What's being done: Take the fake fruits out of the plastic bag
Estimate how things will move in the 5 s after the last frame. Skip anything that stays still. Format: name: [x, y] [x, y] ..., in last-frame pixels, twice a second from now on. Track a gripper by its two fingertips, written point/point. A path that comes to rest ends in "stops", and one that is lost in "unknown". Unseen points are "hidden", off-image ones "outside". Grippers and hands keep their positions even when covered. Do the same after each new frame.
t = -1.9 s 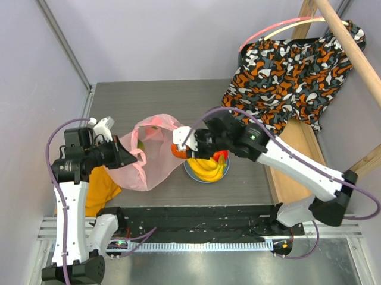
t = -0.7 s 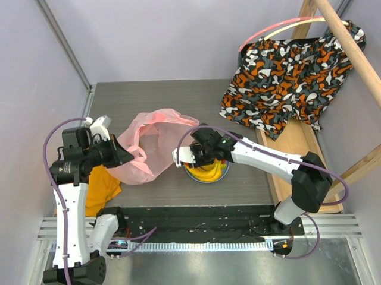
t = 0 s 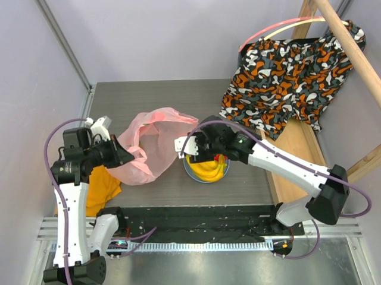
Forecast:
pink plastic bag: [151, 145] [143, 141] [132, 122] [132, 122] [137, 126] [141, 129] [141, 129] [141, 129] [137, 128] [133, 126] [131, 128]
small orange pumpkin: [199, 153] hidden [185, 120] [185, 120] [181, 125] [179, 128] [179, 129] [179, 129] [178, 128] stops
robot's left gripper: [133, 156]/[133, 156] [125, 138]/[125, 138] [99, 117]/[99, 117] [101, 129]/[103, 128] [103, 131]/[105, 130] [103, 133]/[104, 132] [104, 132]/[105, 131] [105, 129]/[107, 128] [105, 121]/[105, 121] [91, 121]/[91, 121] [93, 124]/[93, 123]
robot's right gripper: [198, 154]/[197, 140] [192, 141]/[196, 130] [185, 115]/[194, 104] [185, 113]/[197, 101] [179, 122]/[190, 111] [175, 124]/[186, 116] [177, 125]/[181, 122] [182, 123]/[183, 122] [182, 125]/[193, 115] [178, 129]/[187, 117] [172, 131]/[180, 117]

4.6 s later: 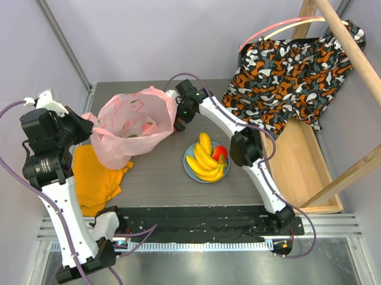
pink plastic bag: [133, 125] [131, 128] [130, 131] [126, 129] [128, 129] [136, 132] [135, 134] [136, 138] [136, 139] [137, 145] [139, 152]
small orange pumpkin: [178, 125] [177, 126] [176, 127] [176, 127] [176, 127] [176, 127] [176, 127] [176, 127] [181, 131] [193, 147] [202, 161]
robot's left gripper: [91, 122]/[91, 122] [93, 123]/[93, 123] [95, 124]/[95, 124] [63, 104]/[86, 95] [140, 57]/[157, 62] [188, 105]/[203, 113] [164, 117]/[181, 125] [167, 122]/[183, 130] [175, 120]/[185, 124] [194, 152]/[201, 161] [200, 155]/[207, 164]
robot's right gripper: [177, 131]/[185, 118] [171, 130]/[179, 115] [169, 132]/[176, 116] [171, 133]/[179, 117] [202, 93]/[220, 81] [233, 94]/[254, 85] [230, 100]/[251, 91] [230, 101]/[249, 92] [227, 101]/[246, 92] [229, 100]/[249, 91] [233, 104]/[252, 95]

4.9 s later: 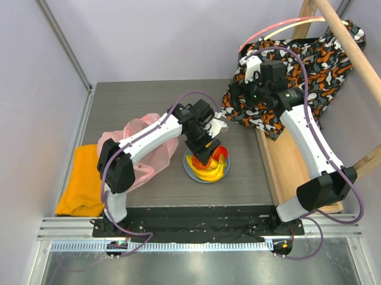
pink plastic bag: [138, 150] [139, 155] [139, 156] [139, 156] [140, 155] [148, 146] [160, 148] [166, 146] [169, 144] [167, 144] [168, 135]
robot's left gripper: [198, 155]/[206, 164] [199, 155]/[210, 169] [190, 119]/[204, 135] [100, 132]/[125, 137] [89, 150]/[111, 145] [116, 137]/[116, 137] [130, 103]/[139, 104] [175, 158]/[183, 171] [196, 158]/[207, 171] [194, 163]/[205, 174] [173, 132]/[174, 132]
robot's right gripper: [231, 103]/[251, 93] [233, 105]/[252, 96] [228, 99]/[247, 89] [179, 133]/[185, 112] [155, 144]/[161, 128] [168, 112]/[169, 110] [190, 121]/[195, 116] [191, 115]/[192, 114] [192, 111]/[192, 111] [192, 109]/[192, 109] [196, 95]/[196, 95]

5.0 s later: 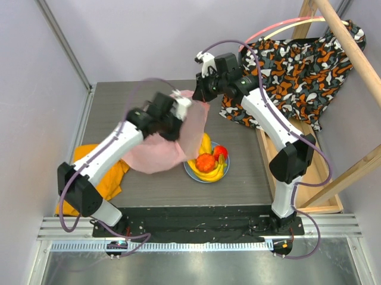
pink plastic bag: [167, 135] [178, 127] [180, 131] [172, 130] [164, 130] [157, 137] [150, 144] [145, 142] [153, 161] [146, 166] [148, 167]
green fake fruit: hidden [174, 119] hidden [166, 131] [161, 135] hidden hidden [138, 154] [151, 172] [152, 173] [156, 171]
robot's left gripper: [179, 138]/[179, 138] [143, 128]/[144, 129] [143, 150]/[143, 150] [135, 141]/[135, 141] [128, 154]/[129, 154] [130, 175]/[131, 175] [133, 177]/[133, 177] [131, 166]/[131, 166] [133, 170]/[133, 170] [132, 174]/[133, 174] [132, 174]/[132, 174]
robot's right gripper: [195, 97]/[195, 97] [216, 109]/[216, 108] [187, 117]/[190, 112] [173, 136]/[173, 135] [161, 147]/[170, 138] [152, 155]/[163, 143] [146, 155]/[158, 144] [142, 152]/[155, 141] [150, 161]/[161, 148] [142, 174]/[153, 161] [144, 177]/[153, 164]

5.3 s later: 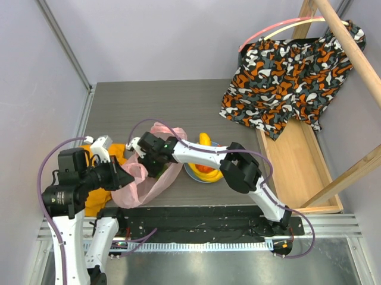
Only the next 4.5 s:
pink plastic bag: [148, 167] [153, 159] [148, 143] [140, 119] [145, 115] [146, 114] [146, 113] [146, 113] [147, 114] [148, 116]
green fake fruit: [157, 170] [170, 143] [181, 139] [215, 137] [215, 138] [212, 143] stops
robot's left gripper: [133, 177]/[134, 177] [132, 160]/[132, 159] [122, 123]/[122, 123] [110, 95]/[114, 94] [116, 109]/[124, 107] [117, 114]/[124, 111] [116, 116]/[124, 113] [117, 115]/[125, 112] [110, 110]/[129, 104] [88, 104]/[112, 99]
robot's right gripper: [150, 174]/[156, 163] [158, 143]/[163, 132] [162, 135]/[166, 122] [203, 134]/[210, 126] [203, 133]/[211, 130] [203, 142]/[211, 141] [201, 144]/[210, 143] [199, 144]/[213, 143] [208, 128]/[224, 123] [230, 129]/[250, 125]

